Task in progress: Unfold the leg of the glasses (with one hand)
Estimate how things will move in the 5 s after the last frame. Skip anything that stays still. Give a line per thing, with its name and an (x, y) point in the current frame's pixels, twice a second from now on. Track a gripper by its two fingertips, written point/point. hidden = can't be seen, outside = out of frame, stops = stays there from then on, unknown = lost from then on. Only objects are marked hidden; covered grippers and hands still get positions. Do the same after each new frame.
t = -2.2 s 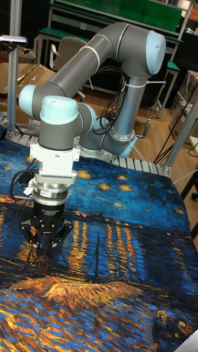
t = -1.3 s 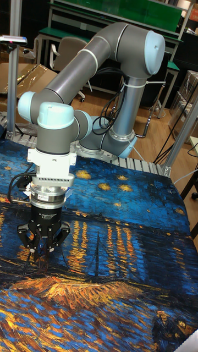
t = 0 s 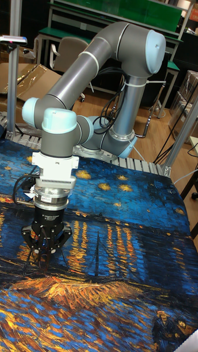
black two-finger gripper: (40, 260)/(49, 260) (42, 260)/(47, 260) (42, 259)/(46, 259) (42, 258)/(46, 258) (41, 257)/(46, 257) (40, 257)/(47, 257) (38, 256)/(48, 256) (38, 258)/(47, 258) (39, 260)/(46, 260) (39, 261)/(46, 261) (39, 260)/(44, 261)

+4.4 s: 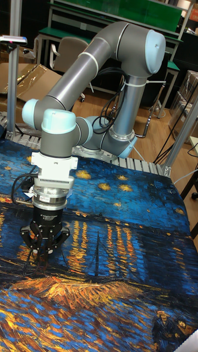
red-framed glasses: (43, 255) (42, 255) (41, 255) (42, 247) (46, 235) (53, 221) (60, 211) (67, 222) (73, 231) (73, 237) (73, 242)
black two-finger gripper: (39, 261)/(46, 261) (39, 261)/(44, 261) (39, 260)/(43, 261) (42, 252)/(45, 253) (47, 241)/(50, 242) (54, 229)/(57, 230) (62, 221)/(65, 222) (72, 228)/(76, 228) (81, 234)/(84, 234) (81, 238)/(85, 239) (82, 243)/(86, 243)

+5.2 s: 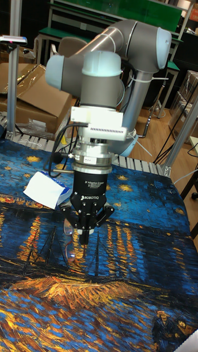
red-framed glasses: (73, 243) (71, 246) (68, 249) (68, 251) (73, 252) (76, 252) (78, 252) stops
black two-finger gripper: (82, 244)/(86, 244) (79, 248)/(83, 249) (76, 253)/(80, 253) (74, 255)/(78, 255) (72, 253)/(79, 253) (71, 252)/(79, 251) (69, 246)/(74, 246) (72, 245)/(75, 245) (79, 250)/(82, 251) (85, 251)/(89, 252) (88, 247)/(94, 247)

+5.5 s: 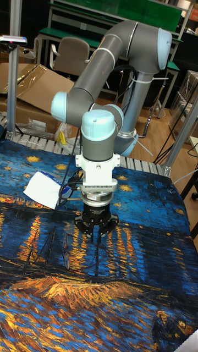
red-framed glasses: (80, 252) (80, 252) (80, 252) (80, 252) (80, 252) (80, 252) (80, 252) (80, 252) (79, 252) (80, 250) (81, 247)
black two-finger gripper: (92, 242)/(100, 243) (93, 242)/(103, 242) (95, 247)/(105, 246) (97, 251)/(106, 250) (97, 250)/(107, 249) (98, 249)/(107, 249) (100, 250)/(106, 250) (101, 254)/(106, 253) (98, 256)/(105, 256) (98, 257)/(105, 257) (99, 258)/(104, 258)

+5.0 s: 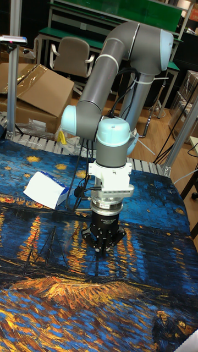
red-framed glasses: (81, 247) (81, 243) (80, 239) (85, 231) (93, 220) (101, 209) (100, 215) (97, 226) (94, 236) (94, 238) (95, 240)
black two-finger gripper: (99, 258)/(104, 258) (97, 254)/(102, 254) (96, 250)/(99, 251) (101, 243)/(104, 243) (110, 232)/(113, 232) (119, 221)/(122, 220) (119, 225)/(123, 224) (117, 233)/(121, 232) (115, 242)/(119, 241) (116, 242)/(120, 241) (117, 243)/(121, 241)

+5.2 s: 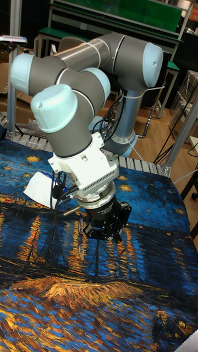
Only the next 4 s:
red-framed glasses: (95, 241) (94, 245) (93, 249) (92, 252) (92, 257) (90, 261) (88, 263) stops
black two-finger gripper: (117, 243)/(121, 241) (117, 245)/(120, 243) (116, 247)/(119, 245) (115, 249)/(119, 247) (116, 252)/(119, 249) (114, 253)/(117, 251) (111, 254)/(114, 252) (109, 254)/(112, 251) (106, 254)/(110, 250)

